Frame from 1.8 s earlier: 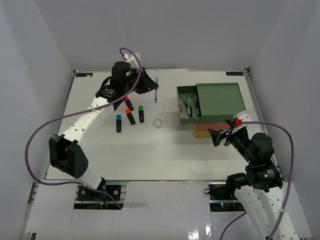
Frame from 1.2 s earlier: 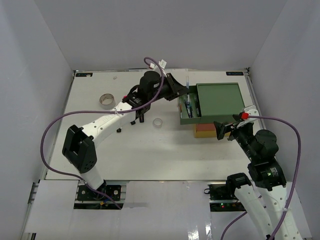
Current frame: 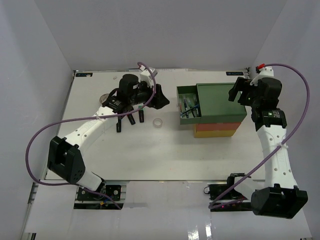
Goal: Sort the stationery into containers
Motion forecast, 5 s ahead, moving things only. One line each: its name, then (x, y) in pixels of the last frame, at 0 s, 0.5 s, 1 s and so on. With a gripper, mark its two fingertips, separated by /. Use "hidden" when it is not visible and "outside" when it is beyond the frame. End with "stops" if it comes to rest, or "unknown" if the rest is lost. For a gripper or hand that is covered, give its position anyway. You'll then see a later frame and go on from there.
green drawer: (198, 105) (206, 104) (215, 104) (216, 103) stops
robot's left gripper: (159, 97)/(169, 101) (172, 103)/(179, 108) (188, 101)/(194, 107) (189, 103)/(196, 109) (182, 110)/(188, 112) (186, 108)/(192, 111) (189, 107)/(193, 112) (190, 108)/(194, 113) (192, 107)/(195, 113) (194, 109)/(195, 112) (192, 109)/(192, 112)
robot's right gripper: (230, 91)/(247, 94) (228, 95)/(243, 99) stops

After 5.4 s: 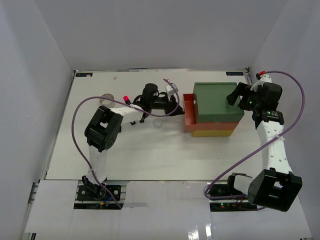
red drawer: (205, 112) (198, 114) stops
blue-capped black highlighter: (118, 124) (118, 124) (118, 124) (118, 124) (118, 124) (120, 123) (130, 122) (155, 121) (180, 119) (192, 119) (192, 119)
robot's left gripper: (183, 111)/(184, 113) (175, 112)/(176, 114) (170, 110)/(175, 117) (145, 97)/(159, 100) (109, 125)/(123, 120) (113, 124)/(121, 122) (131, 117)/(135, 115) (180, 98)/(183, 96) (176, 102)/(187, 98) (124, 112)/(136, 107) (125, 119)/(136, 115)
robot's right gripper: (228, 97)/(243, 101) (229, 97)/(244, 101) (230, 98)/(246, 101) (232, 96)/(249, 99) (225, 102)/(242, 102) (225, 104)/(244, 104) (226, 105)/(244, 105) (226, 106)/(246, 105) (227, 106)/(246, 106) (227, 106)/(246, 106) (225, 108)/(244, 107)

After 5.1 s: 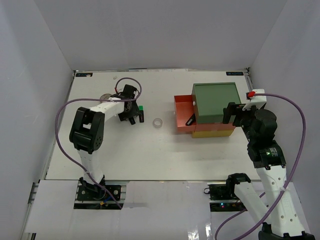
orange-capped black highlighter: (130, 116) (148, 111) (170, 104) (184, 108) (188, 118) stops
green-capped black highlighter: (141, 114) (141, 114) (141, 114) (141, 114) (141, 114) (141, 114) (141, 114) (145, 113) (159, 113) (174, 113) (183, 113)
robot's left gripper: (126, 119)/(135, 116) (127, 118)/(131, 117) (156, 99)/(160, 98) (177, 109)/(188, 106) (142, 104)/(156, 100) (134, 115)/(147, 113) (134, 115)/(142, 113) (144, 113)/(148, 112) (174, 102)/(178, 100) (174, 106)/(184, 103) (128, 97)/(141, 91)

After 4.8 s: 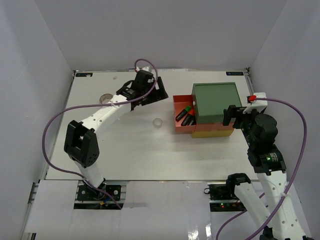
red drawer: (195, 114) (195, 114) (195, 114) (195, 114) (195, 114) (195, 114) (195, 114) (195, 114) (195, 114) (202, 114) (211, 113)
green-capped black highlighter: (183, 113) (183, 113) (183, 113) (183, 113) (183, 113) (183, 113) (185, 113) (185, 113) (185, 113) (190, 113) hidden
pink-capped black highlighter: (129, 103) (129, 103) (129, 103) (146, 102) (164, 102) (181, 102) (177, 112) (177, 112) (177, 111) (184, 111) hidden
robot's left gripper: (152, 100)/(166, 96) (122, 104)/(135, 98) (122, 102)/(133, 97) (125, 103)/(129, 101) (142, 103)/(146, 101) (179, 99)/(184, 97) (175, 103)/(187, 99) (150, 105)/(161, 104) (159, 111)/(167, 114) (173, 106)/(180, 112) (185, 105)/(192, 111)
robot's right gripper: (225, 109)/(244, 108) (224, 110)/(243, 109) (224, 111)/(243, 110) (224, 111)/(243, 110) (224, 111)/(243, 110) (223, 112)/(243, 110) (222, 108)/(241, 106) (223, 96)/(241, 96) (227, 96)/(244, 99) (224, 99)/(239, 102) (223, 99)/(238, 103)

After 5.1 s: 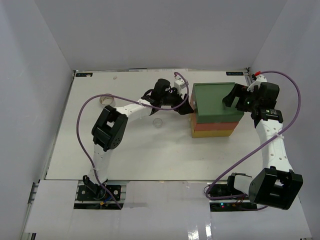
yellow drawer: (211, 120) (211, 120) (211, 120) (211, 120) (211, 120) (211, 120) (211, 120) (211, 120) (210, 120) (204, 121) (202, 121)
robot's left gripper: (186, 105)/(193, 111) (178, 114)/(186, 119) (178, 122)/(185, 120) (185, 120)/(190, 116) (186, 121)/(189, 118) (188, 121)/(191, 119) (189, 120)/(192, 118) (190, 120)/(192, 119) (190, 120)/(191, 120) (181, 122)/(182, 122) (176, 125)/(177, 124)

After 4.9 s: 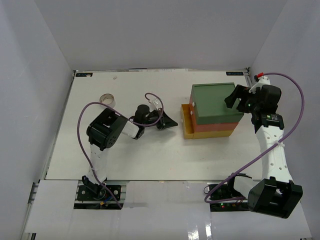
yellow drawer: (202, 121) (202, 121) (201, 121) (200, 121) (197, 121) (193, 121) stops
small clear tape roll: hidden (158, 122) (158, 122) (158, 122) (158, 122) (158, 122) (158, 122) (157, 122) (158, 121) (166, 108) (184, 100)
robot's left gripper: (177, 124)/(177, 124) (176, 120)/(183, 117) (178, 114)/(188, 112) (180, 118)/(185, 118) (177, 118)/(181, 118) (170, 118)/(176, 118) (161, 109)/(172, 108) (149, 120)/(158, 120) (151, 122)/(154, 122) (160, 110)/(161, 110) (179, 100)/(180, 101)

